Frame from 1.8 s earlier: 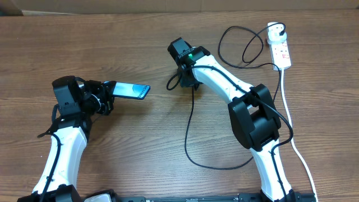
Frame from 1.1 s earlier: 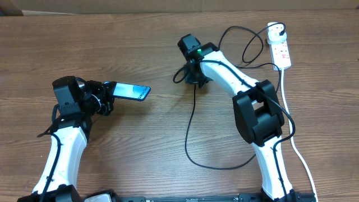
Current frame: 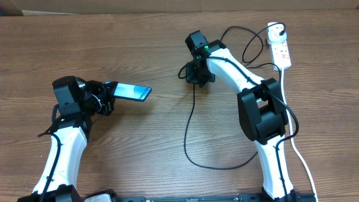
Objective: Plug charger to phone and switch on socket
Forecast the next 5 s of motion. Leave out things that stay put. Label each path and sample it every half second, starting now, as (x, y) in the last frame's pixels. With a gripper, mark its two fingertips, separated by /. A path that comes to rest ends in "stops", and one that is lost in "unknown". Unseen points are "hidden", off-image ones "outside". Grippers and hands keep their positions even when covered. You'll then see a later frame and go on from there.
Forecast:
blue Galaxy smartphone: (128, 91) (130, 87) (128, 90) (122, 89) (124, 80) (127, 74) (131, 74) (135, 74) stops
black charger cable plug: (194, 81) (193, 88) (186, 93) (171, 110) (161, 115) (154, 108) (145, 108) (143, 108) (145, 106) stops
robot's left gripper: (116, 85)/(116, 85) (120, 78)/(120, 78) (125, 78)/(125, 78) (113, 75)/(113, 75) (129, 64)/(129, 64) (130, 59)/(130, 59) (135, 60)/(135, 60) (142, 60)/(142, 60) stops
robot's right gripper: (196, 82)/(196, 82) (194, 88)/(194, 88) (189, 99)/(189, 99) (175, 113)/(175, 113) (166, 122)/(166, 122) (155, 113)/(155, 113) (148, 116)/(148, 116) (146, 113)/(146, 113) (147, 112)/(147, 112) (150, 109)/(150, 109) (149, 110)/(149, 110)

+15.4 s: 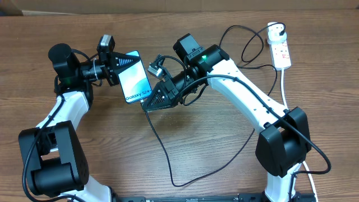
black charger cable plug: (143, 104) (143, 104) (143, 104) (143, 104) (143, 104) (143, 103) (143, 103) (144, 101) (144, 100) stops
robot's right gripper: (146, 110)/(146, 110) (146, 110)/(146, 110) (146, 110)/(146, 110) (146, 109)/(146, 109) (146, 110)/(146, 110) (145, 109)/(145, 109) (145, 109)/(145, 109) (146, 107)/(146, 107) (146, 104)/(146, 104) (149, 101)/(149, 101) (149, 100)/(149, 100)

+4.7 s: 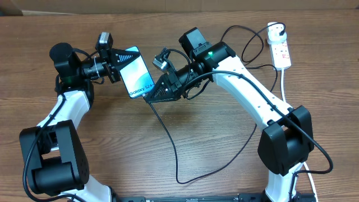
black charger cable plug: (146, 98) (146, 98) (145, 96) (148, 95) (149, 94) (149, 93) (149, 91) (151, 90) (162, 88) (176, 86) (184, 86)
robot's right gripper: (149, 100)/(149, 100) (149, 100)/(149, 100) (149, 99)/(149, 99) (151, 96)/(151, 96) (153, 93)/(153, 93) (153, 93)/(153, 93) (153, 90)/(153, 90) (153, 89)/(153, 89) (165, 88)/(165, 88) (178, 86)/(178, 86) (185, 87)/(185, 87)

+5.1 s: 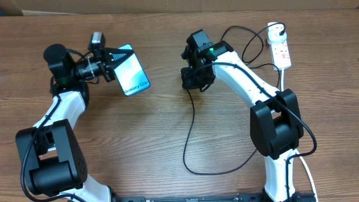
blue Galaxy smartphone: (129, 70) (124, 69) (120, 68) (117, 68) (117, 69) (117, 70) (117, 70) (117, 70) (117, 71) stops
black charger cable plug: (186, 86) (186, 89) (187, 92) (187, 94) (188, 95) (172, 89) (157, 89) (148, 94) (138, 101) (134, 96) (132, 101)
robot's left gripper: (132, 54)/(132, 54) (126, 53)/(126, 53) (124, 53)/(124, 53) (119, 53)/(119, 53) (119, 53)/(119, 53) (120, 54)/(119, 54) (119, 54)/(119, 54) (119, 54)/(119, 54) (120, 55)/(120, 55) (123, 55)/(123, 55) (123, 55)/(123, 55)
robot's right gripper: (186, 86)/(188, 86) (197, 85)/(205, 81) (186, 94)/(195, 87) (184, 94)/(190, 89) (189, 89)/(189, 89) (174, 95)/(174, 95) (159, 93)/(159, 93) (151, 99)/(151, 99) (142, 105)/(142, 105) (138, 101)/(138, 101) (136, 105)/(136, 105)

